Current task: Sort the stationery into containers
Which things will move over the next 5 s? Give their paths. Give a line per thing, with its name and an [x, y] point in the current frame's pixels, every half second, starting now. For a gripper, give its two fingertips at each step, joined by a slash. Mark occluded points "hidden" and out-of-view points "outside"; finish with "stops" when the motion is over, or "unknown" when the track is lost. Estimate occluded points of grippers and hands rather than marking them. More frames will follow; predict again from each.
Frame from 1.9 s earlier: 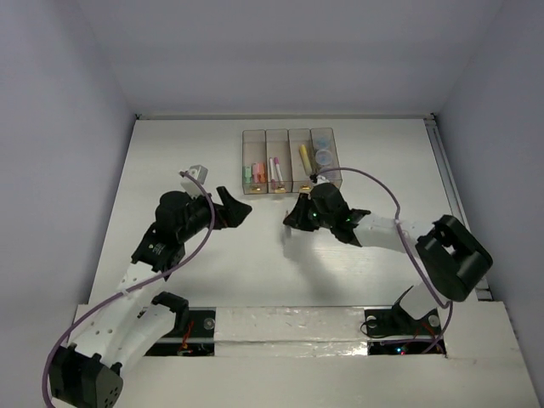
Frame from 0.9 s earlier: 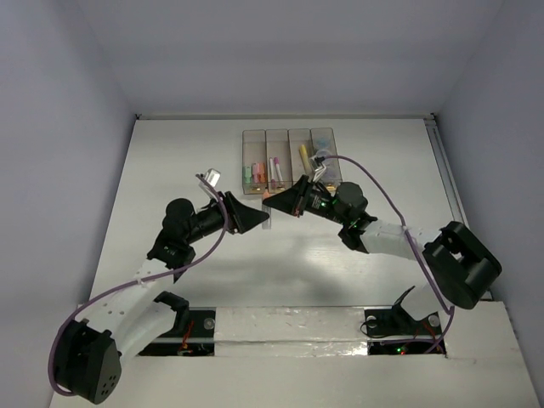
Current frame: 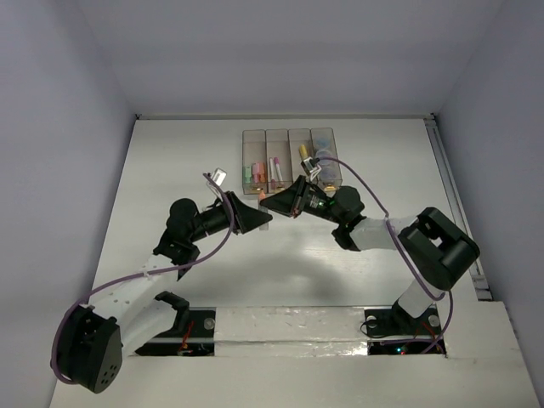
grey highlighter with orange tip: [263, 210] [263, 210] [241, 195] [241, 199] [241, 200] [241, 200] [242, 200] [244, 202] [251, 206] [257, 204] [264, 203]
orange highlighter cap: hidden hidden [349, 222] [349, 222] [349, 222] [349, 222] [343, 219] [328, 218] [310, 190] [293, 172] [288, 168]
robot's left gripper: [269, 214]/[271, 215] [267, 215]/[268, 215] [244, 200]/[247, 201] [243, 206]/[246, 207] [243, 206]/[246, 207] [243, 205]/[246, 206] [243, 206]/[246, 207] [245, 207]/[248, 208] [253, 211]/[256, 212] [263, 209]/[265, 210] [278, 210]/[279, 211]
robot's right gripper: [260, 200]/[260, 200] [272, 197]/[271, 199] [313, 194]/[313, 194] [340, 210]/[352, 213] [344, 211]/[354, 213] [349, 218]/[354, 219] [346, 218]/[352, 219] [325, 214]/[329, 216] [308, 181]/[311, 183] [289, 170]/[290, 171] [288, 160]/[288, 161]

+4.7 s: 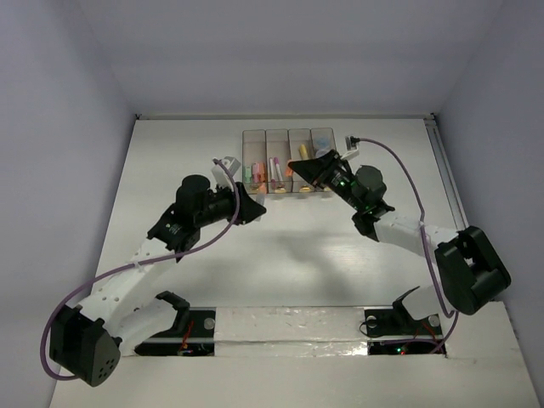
grey highlighter with orange tip: [259, 202] [266, 203] [272, 204] [276, 204] [277, 205] [279, 204] [279, 204] [280, 206] [280, 207] [279, 204] [277, 202]
robot's left gripper: [263, 207]/[265, 208] [280, 206]/[280, 207] [278, 211]/[278, 211] [282, 210]/[282, 210] [283, 211]/[283, 211] [285, 210]/[284, 210] [285, 210]/[284, 210] [285, 212]/[285, 212] [285, 213]/[285, 213] [284, 211]/[284, 211] [283, 208]/[283, 208]

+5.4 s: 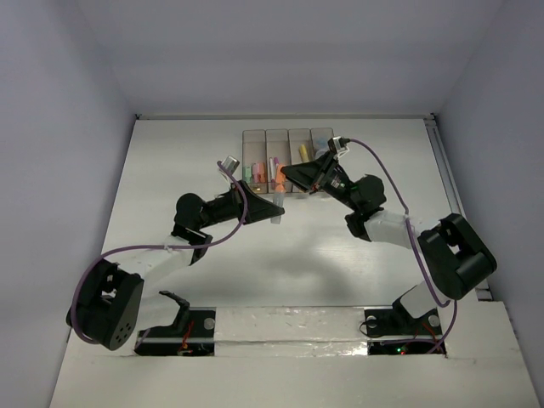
grey highlighter with orange tip: [278, 202] [277, 201] [277, 201] [278, 198] [278, 195] [279, 192] [280, 190] stops
orange highlighter cap: [280, 173] [280, 173] [280, 173] [281, 172] [282, 172] [282, 171] [285, 168] [287, 167] [289, 168] [291, 172] [292, 173]
robot's left gripper: [283, 208]/[283, 208] [283, 207]/[283, 207] [282, 206]/[282, 206] [282, 205]/[282, 205] [283, 199]/[282, 200] [284, 196]/[283, 196] stops
robot's right gripper: [281, 169]/[279, 171] [280, 169]/[279, 171] [281, 169]/[279, 170] [282, 168]/[280, 169] [282, 169]/[280, 170] [281, 168]/[280, 169] [283, 166]/[282, 167] [287, 167]/[288, 166] [279, 171]/[281, 169] [284, 181]/[287, 179] [287, 184]/[289, 182]

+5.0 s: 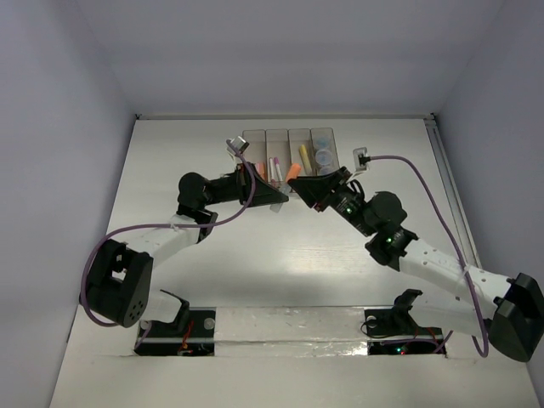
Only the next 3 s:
grey highlighter with orange tip: [284, 192] [279, 188] [283, 178] [297, 161] [302, 156] [301, 161] [299, 166]
orange highlighter cap: [292, 173] [284, 169] [286, 160] [297, 146] [301, 144] [298, 150] [295, 155]
robot's left gripper: [287, 194]/[287, 194] [286, 183]/[283, 181] [273, 180]/[278, 185] [205, 166]/[235, 172] [193, 175]/[225, 177] [191, 174]/[223, 176] [186, 171]/[218, 173]
robot's right gripper: [287, 183]/[289, 182] [280, 177]/[282, 175] [286, 164]/[288, 163] [299, 146]/[302, 146] [300, 149]/[304, 149] [305, 144]/[313, 144] [381, 154]/[382, 154]

